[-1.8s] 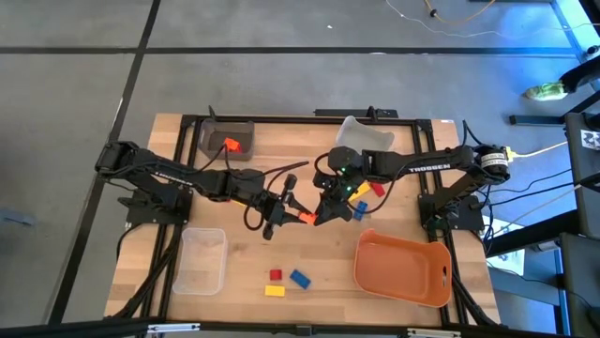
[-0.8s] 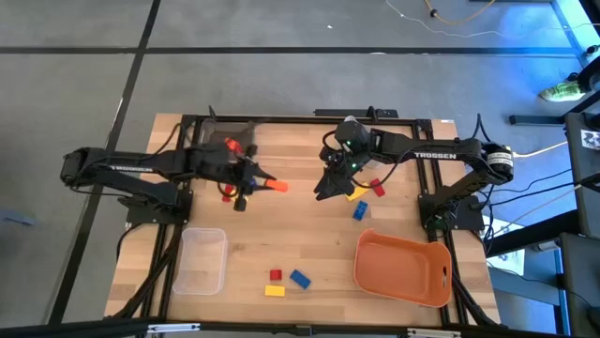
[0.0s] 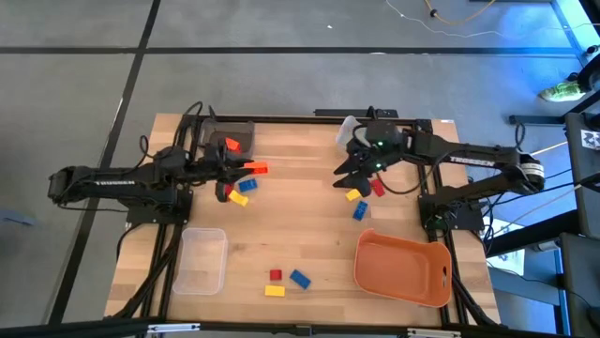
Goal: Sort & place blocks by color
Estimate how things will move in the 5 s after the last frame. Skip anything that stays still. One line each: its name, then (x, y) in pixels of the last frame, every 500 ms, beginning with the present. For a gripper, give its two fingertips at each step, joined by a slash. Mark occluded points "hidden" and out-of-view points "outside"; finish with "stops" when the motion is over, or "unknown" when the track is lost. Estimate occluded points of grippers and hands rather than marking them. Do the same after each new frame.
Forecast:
orange block: (255, 167) (255, 168) (255, 172) (244, 155) (234, 139) (239, 135) stops
robot's left gripper: (254, 164)/(254, 168) (254, 165)/(254, 169) (254, 168)/(253, 172) (234, 131)/(238, 134) (225, 128)/(229, 130) (222, 123)/(232, 127) (241, 125)/(242, 134) (243, 153)/(242, 165) (241, 153)/(240, 165) (237, 150)/(235, 162) (237, 150)/(235, 162)
robot's right gripper: (334, 186)/(335, 174) (333, 171)/(334, 160) (333, 170)/(334, 159) (333, 167)/(335, 156) (333, 166)/(336, 155) (332, 164)/(336, 153) (332, 163)/(335, 153) (334, 174)/(331, 162) (356, 208)/(370, 208) (354, 210)/(369, 214) (357, 214)/(366, 216)

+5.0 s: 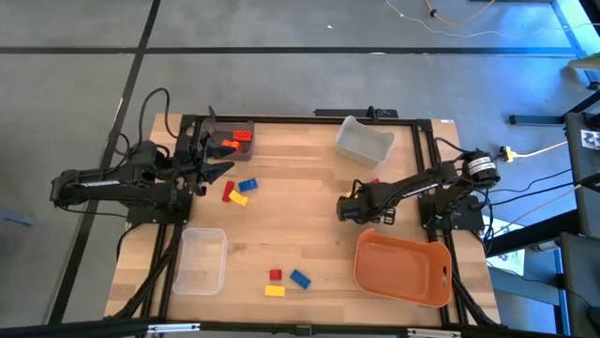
blue block: hidden hidden hidden (342, 143) hidden (360, 143) stops
robot's left gripper: (237, 150)/(235, 162) (245, 157)/(243, 169) (272, 168)/(273, 182) (267, 158)/(268, 172) (261, 151)/(262, 165) (258, 148)/(259, 162) (259, 150)/(259, 165) (260, 159)/(259, 175) (260, 153)/(261, 166) (244, 166)/(250, 177) (247, 176)/(251, 190)
robot's right gripper: (357, 214)/(366, 216) (361, 201)/(366, 197) (339, 190)/(339, 183) (342, 149)/(346, 143) (360, 139)/(366, 136) (352, 144)/(364, 142) (342, 139)/(355, 132) (330, 175)/(331, 163) (334, 186)/(330, 171) stops

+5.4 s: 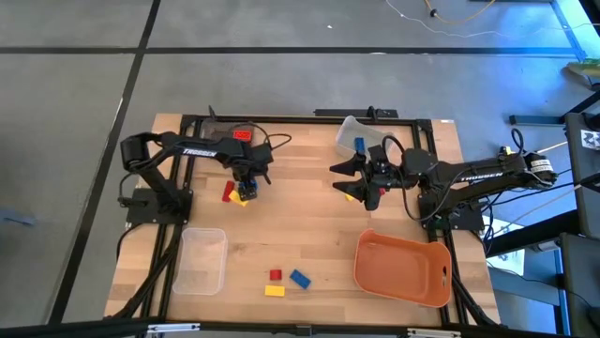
blue block: (247, 185) hidden hidden (268, 155) hidden hidden hidden (316, 189) (346, 176) (359, 155) (365, 133)
robot's left gripper: (246, 177)/(250, 191) (247, 179)/(250, 190) (249, 175)/(251, 182) (258, 152)/(261, 159) (289, 169)/(290, 178) (303, 185)/(304, 194) (306, 186)/(307, 194) (300, 175)/(302, 192) (269, 145)/(275, 160) (239, 139)/(240, 152) (236, 137)/(238, 151)
robot's right gripper: (333, 185)/(330, 169) (333, 185)/(330, 169) (333, 185)/(330, 169) (332, 180)/(330, 168) (311, 181)/(316, 182) (302, 187)/(309, 189) (303, 185)/(307, 187) (309, 187)/(312, 187) (350, 176)/(354, 175) (357, 131)/(361, 129) (361, 118)/(365, 116)

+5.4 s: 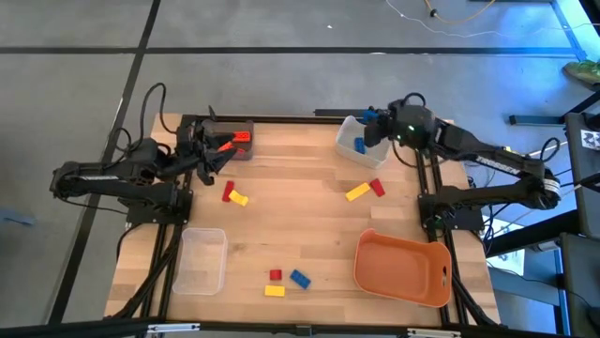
blue block: (370, 115) hidden hidden hidden hidden (369, 146) stops
robot's right gripper: (369, 118)/(373, 116) (370, 149)/(375, 148) (366, 147)/(376, 145) (336, 142)/(342, 137) (329, 152)/(331, 141) (309, 221)/(310, 208) (300, 276)/(304, 257) (300, 288)/(304, 270) (300, 286)/(306, 269) (305, 277)/(307, 260) (311, 272)/(310, 263)

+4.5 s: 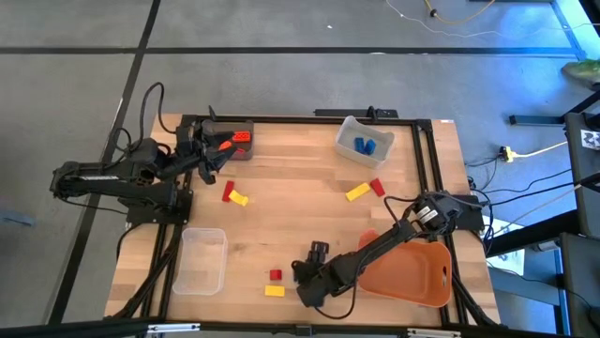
blue block: hidden hidden hidden (329, 177) (332, 162) (331, 160) (339, 137) (357, 108) hidden hidden hidden
robot's left gripper: (234, 133)/(237, 146) (234, 133)/(237, 146) (235, 134)/(238, 148) (255, 156)/(255, 173) (272, 156)/(272, 171) stops
robot's right gripper: (305, 277)/(307, 260) (311, 272)/(310, 263) (326, 215)/(329, 206) (327, 182)/(331, 176) (330, 170)/(334, 163) (331, 167)/(332, 160) (331, 148)/(335, 141) (354, 123)/(361, 120) (349, 142)/(355, 139) (345, 145)/(358, 141) (343, 137)/(359, 128)

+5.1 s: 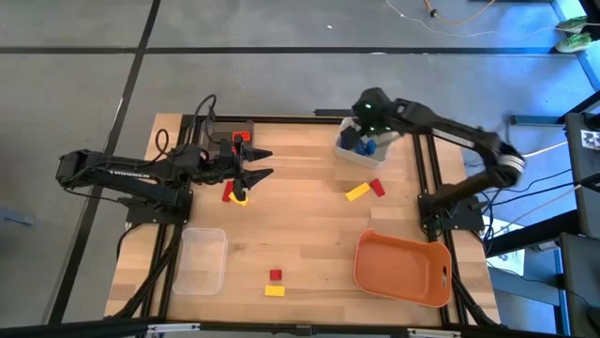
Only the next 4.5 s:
robot's right gripper: (342, 136)/(357, 126) (347, 161)/(347, 143) (345, 175)/(345, 156) (348, 191)/(349, 171) (360, 200)/(353, 180) (359, 203)/(353, 184) (361, 203)/(354, 185) (365, 205)/(358, 187) stops

